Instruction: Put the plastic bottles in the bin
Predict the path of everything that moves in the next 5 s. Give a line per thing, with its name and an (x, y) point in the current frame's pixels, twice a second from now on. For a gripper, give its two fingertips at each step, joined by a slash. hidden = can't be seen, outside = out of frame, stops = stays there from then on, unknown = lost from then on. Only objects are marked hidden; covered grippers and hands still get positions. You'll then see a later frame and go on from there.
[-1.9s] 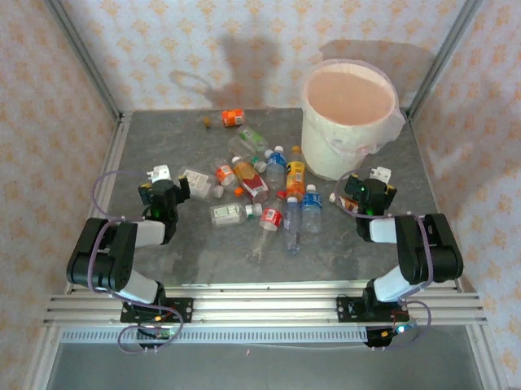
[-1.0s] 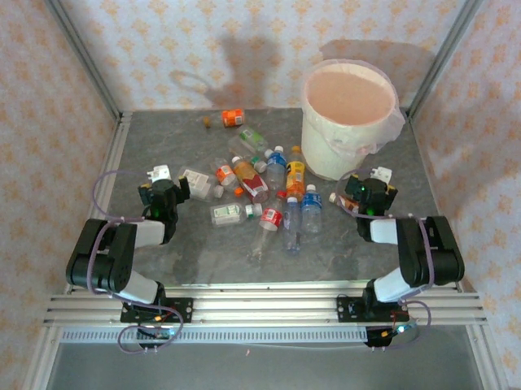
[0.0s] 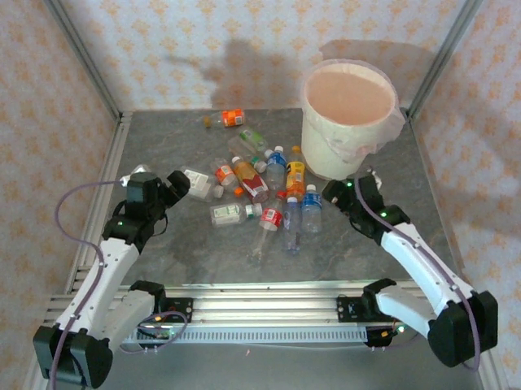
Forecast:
brown coffee bottle: hidden hidden (354, 209) (354, 211) (345, 180) (343, 98) (340, 79) (326, 91) (335, 96) hidden hidden
robot's left gripper: (159, 197)/(181, 178) (167, 207)/(187, 187) (165, 210)/(186, 189) (162, 211)/(183, 190) (164, 212)/(185, 192) (172, 211)/(191, 190) (174, 216)/(192, 194) (183, 220)/(201, 198) (188, 223)/(206, 201) (201, 227)/(213, 202) (214, 227)/(217, 198)
robot's right gripper: (332, 189)/(357, 205) (336, 191)/(366, 195) (347, 211)/(370, 198) (347, 220)/(362, 210) (335, 188)/(349, 181) (326, 82)/(342, 80) (329, 80)/(344, 84) (312, 95)/(327, 103) (316, 92)/(332, 105) (326, 72)/(349, 84) (306, 145)/(331, 129)

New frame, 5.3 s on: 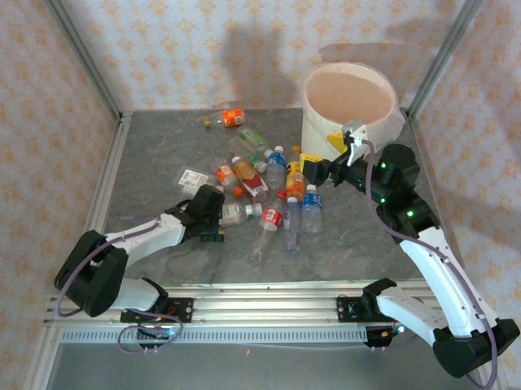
clear bottle with green neck band: (234, 214) (226, 203) (218, 192) (215, 181) (233, 170) (251, 158) (273, 141) (312, 103) (335, 80) hidden hidden
robot's left gripper: (220, 230)/(220, 202) (220, 224)/(220, 203) (215, 217)/(215, 199) (195, 163)/(206, 150) (246, 138)/(258, 135) (254, 135)/(264, 133) (252, 136)/(268, 132) (194, 144)/(213, 124) (187, 164)/(207, 141) (186, 168)/(206, 146) (183, 175)/(204, 153)
robot's right gripper: (303, 155)/(327, 138) (300, 160)/(324, 141) (305, 148)/(331, 135) (290, 149)/(313, 139) (254, 164)/(272, 150) (253, 167)/(263, 158) (255, 165)/(265, 156) (297, 111)/(314, 106) (332, 87)/(351, 87) (333, 103)/(350, 103) (327, 109)/(347, 111)

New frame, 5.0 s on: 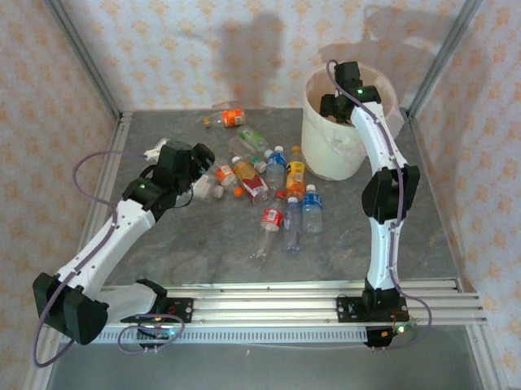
blue-label water bottle: (312, 210) (312, 210) (312, 210) (312, 210) (312, 210) (313, 209) (314, 208) (312, 196) (306, 177) (314, 107) (340, 76)
robot's left gripper: (183, 175)/(205, 154) (183, 175)/(204, 152) (179, 181)/(199, 158) (183, 180)/(202, 157) (186, 181)/(202, 157) (190, 184)/(206, 160) (191, 185)/(208, 161) (191, 185)/(208, 161) (193, 185)/(209, 162) (196, 185)/(213, 162) (197, 185)/(214, 162)
robot's right gripper: (327, 109)/(347, 111) (330, 93)/(358, 97) (338, 81)/(371, 85) (329, 144)/(356, 149) (310, 202)/(336, 208) (310, 214)/(332, 219) (308, 219)/(330, 220) (313, 211)/(330, 212) (297, 197)/(313, 197) (295, 110)/(312, 110) (331, 92)/(350, 94)

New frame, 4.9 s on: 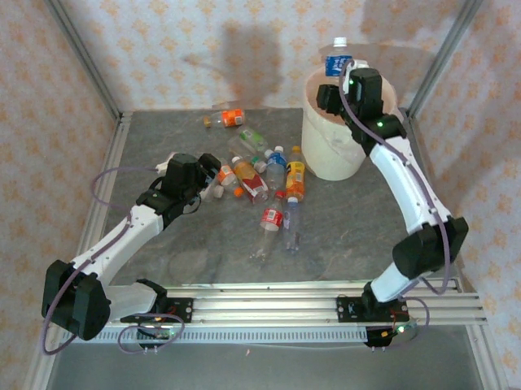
blue-label water bottle: (337, 75) (353, 80) hidden hidden hidden hidden hidden hidden hidden hidden hidden
robot's left gripper: (197, 185)/(214, 163) (194, 184)/(211, 162) (190, 185)/(206, 162) (189, 185)/(205, 163) (190, 187)/(207, 165) (190, 185)/(209, 163) (185, 188)/(207, 167) (177, 181)/(194, 160) (179, 185)/(193, 163) (172, 182)/(187, 159) (180, 192)/(193, 171)
robot's right gripper: (324, 90)/(343, 92) (345, 94)/(364, 96) (353, 104)/(373, 105) (353, 101)/(379, 103) (354, 89)/(385, 92) (337, 99)/(370, 99) (319, 146)/(348, 137) (320, 147)/(348, 141) stops

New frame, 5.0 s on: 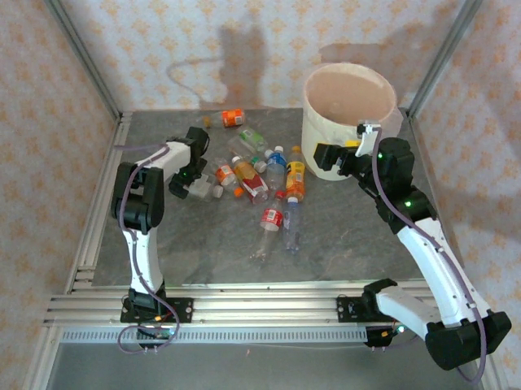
square clear bottle with white label: (200, 186) (204, 174) (208, 162) (225, 158) (233, 149) (236, 145) (258, 137) (302, 107) (352, 76) (357, 88) hidden
robot's left gripper: (180, 192)/(193, 171) (177, 188)/(190, 169) (186, 157)/(201, 137) (217, 142)/(234, 129) (223, 140)/(240, 128) (225, 133)/(242, 121) (227, 132)/(247, 119) (206, 126)/(224, 113) (210, 143)/(232, 129) (211, 149)/(234, 135) (213, 154)/(236, 140)
robot's right gripper: (318, 144)/(345, 143) (314, 146)/(340, 144) (278, 149)/(300, 150) (237, 151)/(256, 147) (227, 164)/(245, 158) (231, 162)/(242, 159) (237, 161)/(248, 157) (289, 126)/(305, 123) (343, 87)/(361, 88) (356, 107)/(373, 108) (363, 110)/(380, 110)

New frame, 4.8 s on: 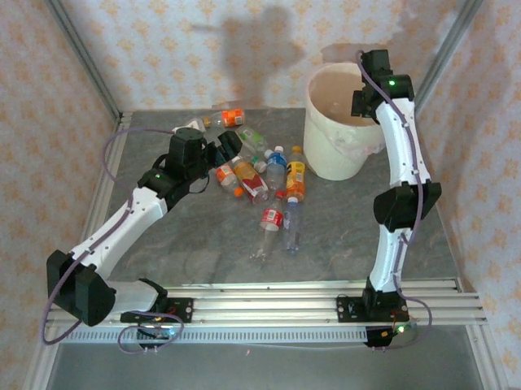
slim bluish clear bottle: (292, 226) (292, 226) (292, 226) (292, 226) (294, 225) (295, 225) (298, 217) (303, 204) (308, 192) (309, 138) (330, 89)
robot's left gripper: (213, 153)/(236, 139) (213, 155)/(237, 141) (211, 158)/(235, 143) (210, 171)/(233, 154) (209, 174)/(231, 155) (210, 174)/(232, 156) (210, 177)/(232, 158) stops
robot's right gripper: (362, 109)/(379, 110) (358, 108)/(381, 108) (351, 96)/(380, 98) (307, 127)/(336, 131) (298, 192)/(320, 201) (289, 220)/(309, 225) (293, 225)/(312, 227) (298, 230)/(316, 230) (303, 202)/(315, 201) (293, 142)/(306, 142) (322, 87)/(336, 88)

